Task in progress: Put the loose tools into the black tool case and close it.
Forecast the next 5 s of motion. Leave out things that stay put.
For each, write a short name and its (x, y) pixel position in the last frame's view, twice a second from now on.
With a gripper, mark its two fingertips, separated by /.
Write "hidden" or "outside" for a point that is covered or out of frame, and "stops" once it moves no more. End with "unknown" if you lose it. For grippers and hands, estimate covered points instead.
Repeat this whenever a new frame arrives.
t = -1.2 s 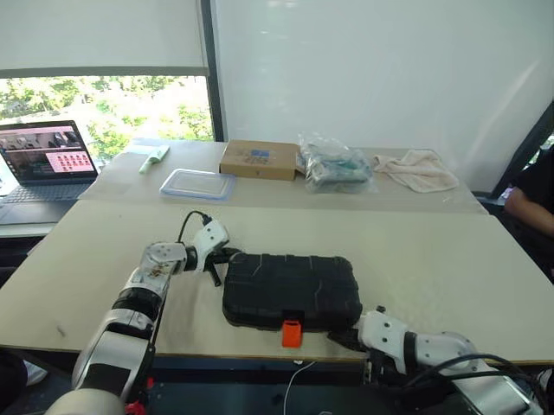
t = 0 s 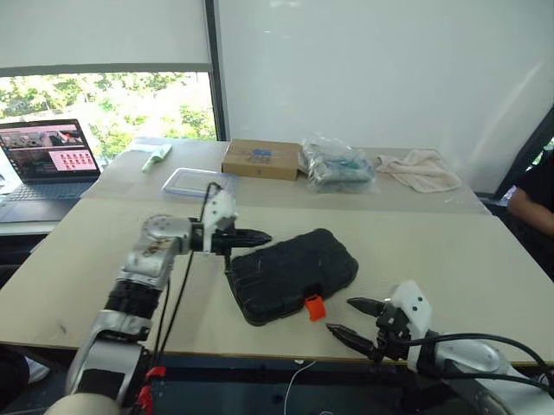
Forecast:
left gripper: (272, 238)/(269, 240) (284, 250)/(281, 253) stops
right gripper: (326, 325)/(347, 301) (319, 335)/(328, 325) (314, 320)/(317, 317) (308, 316)/(319, 308) (305, 316)/(323, 304) (302, 308)/(318, 299) (303, 305)/(316, 297) (306, 302)/(319, 291) (299, 297)/(313, 290) (313, 308)/(330, 293) (308, 304)/(311, 301)

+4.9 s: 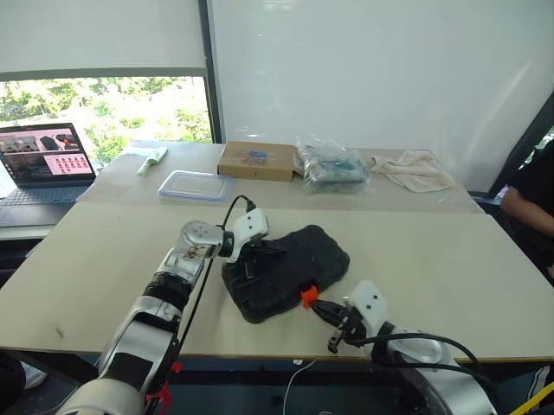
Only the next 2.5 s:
right gripper: (309, 304)/(312, 301) (306, 303)/(308, 300) (299, 302)/(302, 299) (302, 292)/(305, 289) (306, 292)/(309, 289) (305, 298)/(307, 295)

